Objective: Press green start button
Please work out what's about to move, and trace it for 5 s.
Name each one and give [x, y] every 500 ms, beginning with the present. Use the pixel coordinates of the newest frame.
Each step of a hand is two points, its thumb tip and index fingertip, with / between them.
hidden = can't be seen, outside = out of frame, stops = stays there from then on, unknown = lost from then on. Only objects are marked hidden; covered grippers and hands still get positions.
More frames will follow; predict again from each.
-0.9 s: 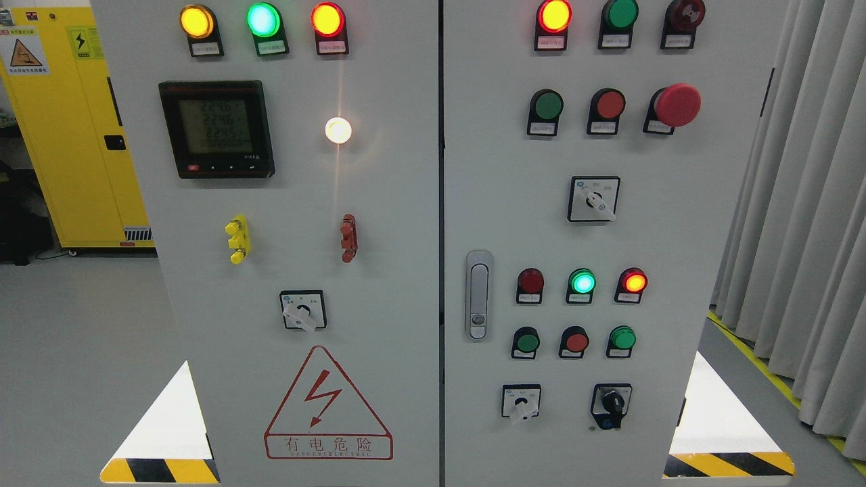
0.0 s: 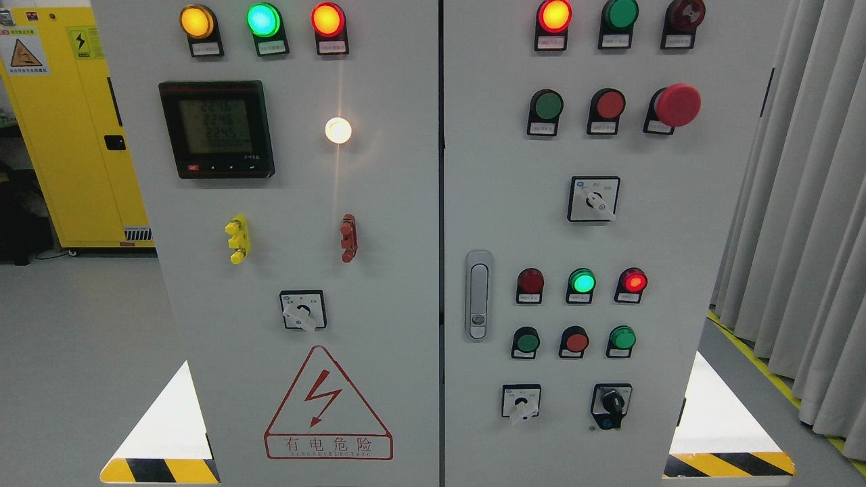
robot hand: outside outside outside outside outside outside outside [575, 486]/[562, 469] [563, 486]/[552, 421] [550, 468]/[538, 383] [539, 446]/[526, 362]

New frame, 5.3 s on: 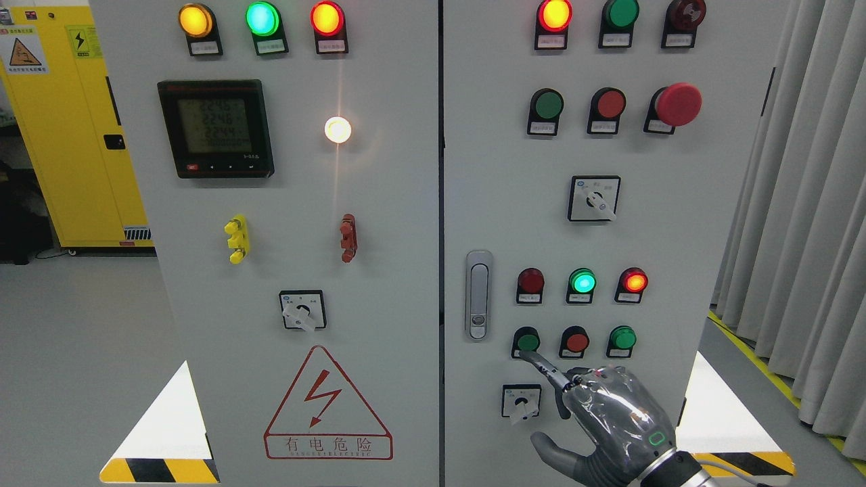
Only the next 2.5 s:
robot hand: [534, 437]/[521, 353] [534, 427]/[524, 346] [540, 425]/[528, 345] [544, 426]/[533, 345] [540, 444]/[538, 356] [546, 479]/[547, 390]

